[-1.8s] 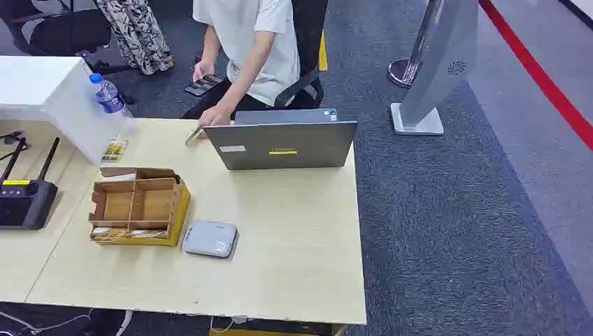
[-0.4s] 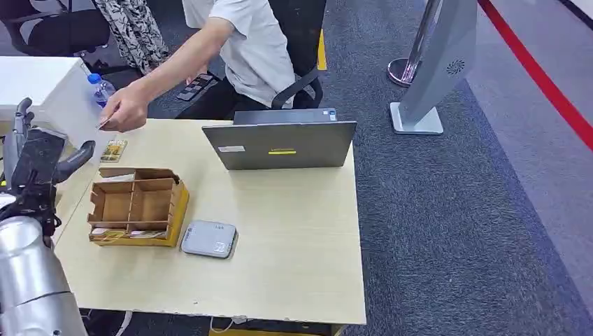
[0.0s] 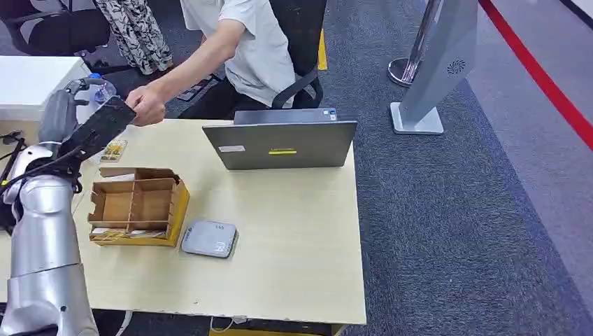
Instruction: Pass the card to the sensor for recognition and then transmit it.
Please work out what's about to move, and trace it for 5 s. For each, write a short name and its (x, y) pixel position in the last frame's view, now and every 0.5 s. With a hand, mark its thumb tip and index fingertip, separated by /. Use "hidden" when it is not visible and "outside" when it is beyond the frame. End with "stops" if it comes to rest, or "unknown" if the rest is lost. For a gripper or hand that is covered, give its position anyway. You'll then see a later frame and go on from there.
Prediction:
yellow printed card: hidden (133, 81) (158, 93) hidden hidden hidden hidden (128, 100) (146, 115) (192, 131) (201, 138)
robot hand: (116, 103)/(100, 82) (135, 84)/(129, 71) (158, 96)/(148, 81) (208, 180)/(207, 167) (208, 228)/(207, 215) (205, 233)/(203, 221) (165, 160)/(158, 147) (130, 103)/(119, 90) (134, 126)/(117, 95) (165, 197)/(152, 137) (165, 250)/(167, 195)
human hand on the right: (127, 103)/(128, 115) (143, 80)/(140, 89) (254, 89)/(257, 104) (282, 106)/(294, 115) (281, 105)/(294, 114) (282, 101)/(294, 110) (232, 85)/(233, 102) (176, 79)/(170, 100) (149, 109)/(148, 118) (190, 123)/(192, 131) (209, 116)/(210, 123)

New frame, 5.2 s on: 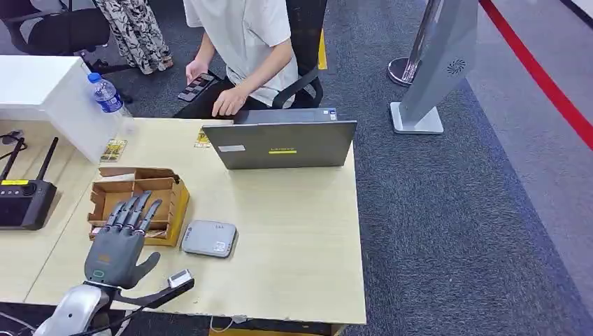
yellow printed card: (146, 234) (146, 234) (146, 234) (146, 234) (146, 234) (146, 234) (146, 234) (146, 233) (141, 202) (130, 125) (127, 100)
black smartphone: (196, 87) (197, 87) (197, 87) (196, 86) (196, 85) (193, 82) (201, 88) (208, 95) (213, 100) stops
robot hand: (157, 254)/(159, 200) (142, 253)/(142, 200) (127, 250)/(123, 197) (133, 248)/(132, 195) (136, 246)/(133, 195) (138, 247)/(138, 197) (134, 243)/(135, 207) (131, 239)/(132, 217) (124, 204)/(125, 189) (111, 122)/(110, 105) outside
human hand on the left: (195, 78)/(188, 84) (196, 78)/(189, 84) (196, 78)/(189, 84) (195, 77)/(188, 84) (195, 77)/(188, 84) (194, 74)/(186, 79) (197, 81)/(191, 86) (201, 88)/(195, 94) (189, 91)/(183, 103) (155, 90)/(145, 114) (139, 94)/(130, 119)
human hand on the right: (215, 110)/(214, 115) (301, 104)/(320, 108) (309, 111)/(332, 119) (309, 111)/(333, 119) (310, 111)/(332, 119) (272, 79)/(280, 91) (254, 85)/(257, 97) (236, 92)/(235, 103) (225, 97)/(221, 108) (224, 101)/(221, 110) (221, 102)/(218, 111)

